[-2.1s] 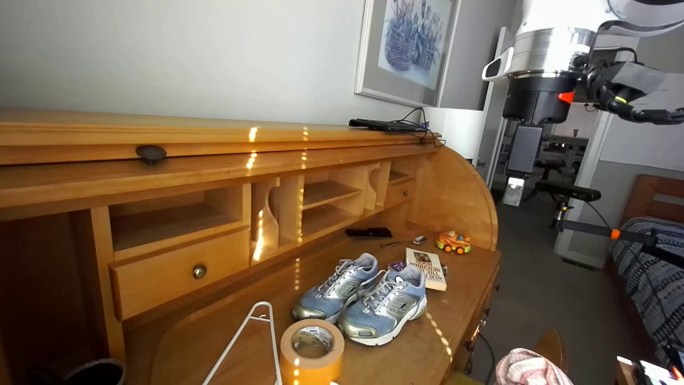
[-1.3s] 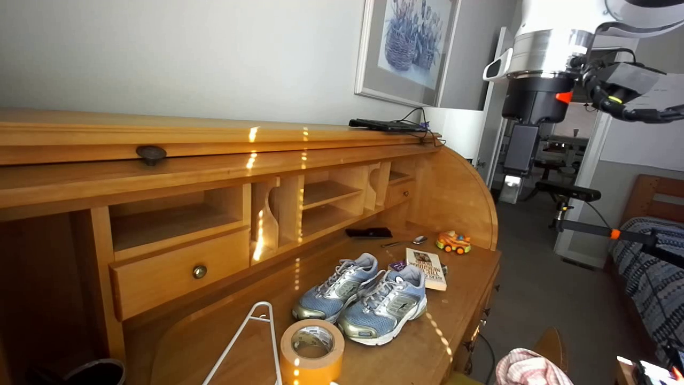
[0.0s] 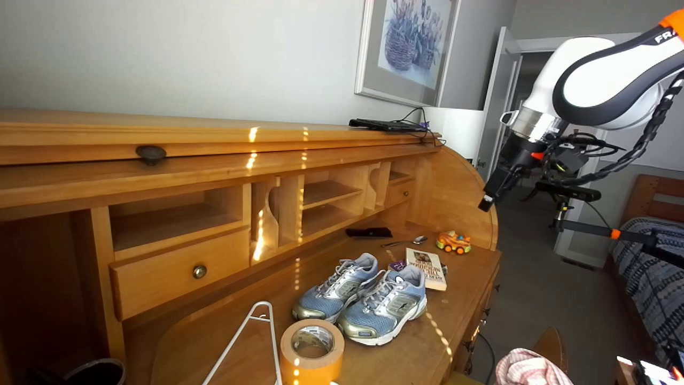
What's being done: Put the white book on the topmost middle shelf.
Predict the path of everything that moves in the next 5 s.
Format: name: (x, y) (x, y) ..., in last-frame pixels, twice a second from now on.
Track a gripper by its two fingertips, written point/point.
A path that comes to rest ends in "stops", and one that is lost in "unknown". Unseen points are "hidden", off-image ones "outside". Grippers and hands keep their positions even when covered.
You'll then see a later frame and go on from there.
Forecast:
gripper: (495, 202)/(483, 210) (495, 221)/(484, 231) (487, 225)/(477, 237) (487, 225)/(477, 236) (487, 225)/(477, 236) (485, 228)/(479, 244) (473, 238)/(473, 261) (463, 242)/(465, 268) (462, 244)/(464, 270) (461, 252)/(464, 279) (450, 254)/(452, 281)

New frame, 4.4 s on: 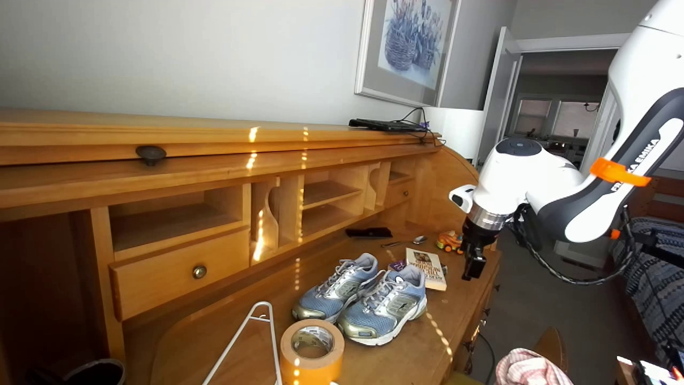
white paperback book: (426, 268) (426, 268) (426, 268) (426, 268) (426, 268) (426, 267) (424, 265) (423, 263) (421, 258) (421, 257) (423, 252)
gripper: (462, 251)/(465, 277) (451, 252)/(454, 279) (445, 265)/(447, 292) (437, 269)/(438, 297) (435, 267)/(433, 295) (439, 269)/(435, 296) (437, 271)/(435, 287) (437, 268)/(435, 280) (437, 262)/(435, 270) (438, 259)/(436, 268) (438, 248)/(436, 257)

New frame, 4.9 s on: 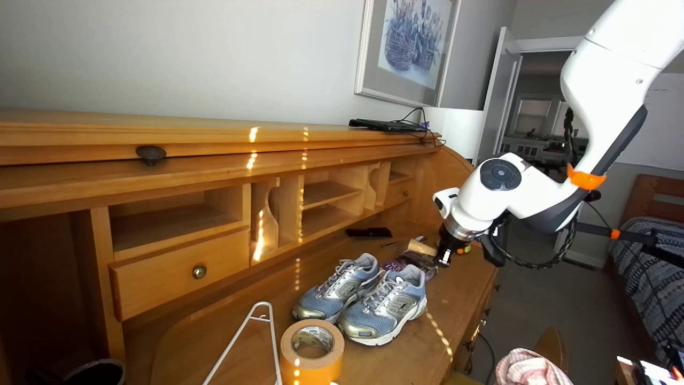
gripper: (438, 252)/(436, 261) (441, 237)/(439, 246) (443, 232)/(440, 240) (445, 233)/(442, 241) (435, 231)/(433, 239) (432, 234)/(430, 241) (435, 238)/(433, 245) (432, 250)/(431, 252) (434, 248)/(431, 263) (433, 243)/(426, 265) (427, 239)/(419, 261)

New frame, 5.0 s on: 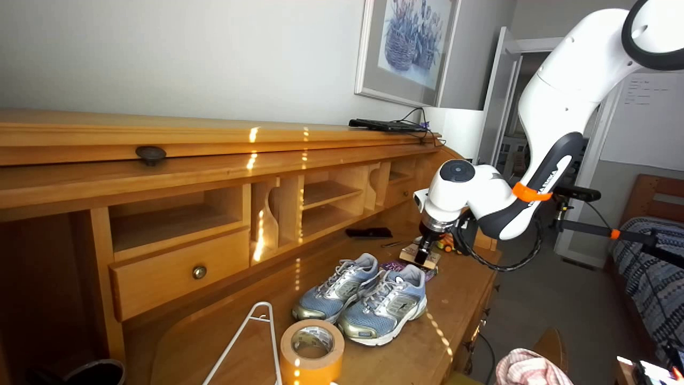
white paperback book: (419, 256) (419, 256) (419, 256) (419, 256) (419, 256) (419, 256) (416, 254) (411, 252) (417, 246) (415, 234) (408, 220)
gripper: (427, 239)/(419, 261) (431, 243)/(423, 265) (431, 246)/(423, 269) (429, 246)/(421, 269) (427, 247)/(419, 270) (422, 256)/(417, 270) (420, 254)/(417, 262) (414, 248)/(413, 255) (421, 243)/(420, 249) (425, 230)/(425, 237) (416, 214)/(415, 221)

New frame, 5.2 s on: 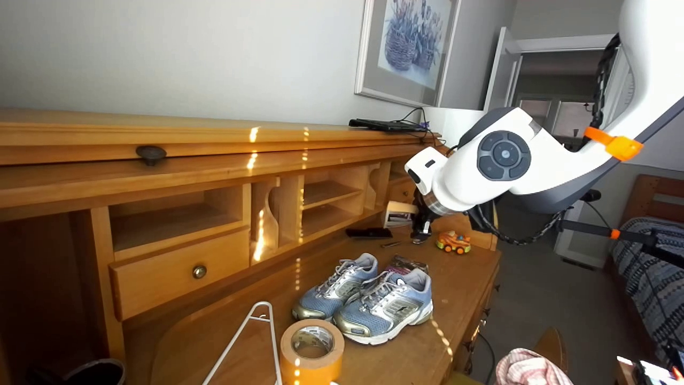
white paperback book: (404, 216) (394, 200) (381, 189) (369, 185) (353, 185) (340, 186) (331, 188) (327, 188) (325, 190) stops
gripper: (411, 210)/(410, 218) (400, 195)/(399, 203) (390, 185)/(390, 194) (379, 180)/(379, 189) (363, 181)/(363, 189) (350, 184)/(350, 192) (343, 185)/(343, 193) (337, 186)/(337, 194) (335, 187)/(335, 195) (334, 183)/(334, 205) (332, 180)/(332, 213)

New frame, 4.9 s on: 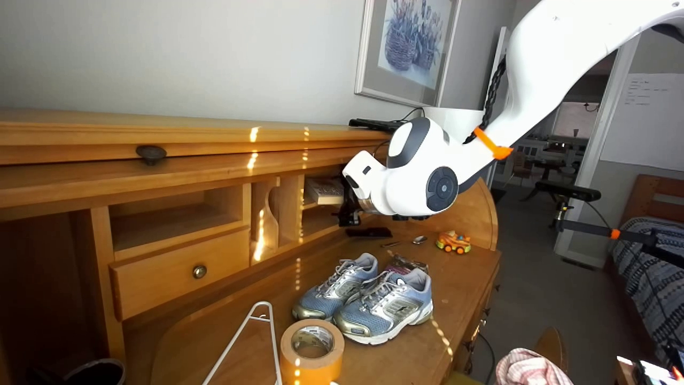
gripper: (333, 180)/(333, 213) (334, 186)/(334, 219) (345, 197)/(342, 229) (353, 205)/(351, 219) (368, 200)/(368, 201) (372, 199)/(372, 200) (365, 198)/(365, 198) (357, 206)/(357, 206) (349, 204)/(349, 204) (335, 205)/(335, 205) (321, 202)/(321, 202)

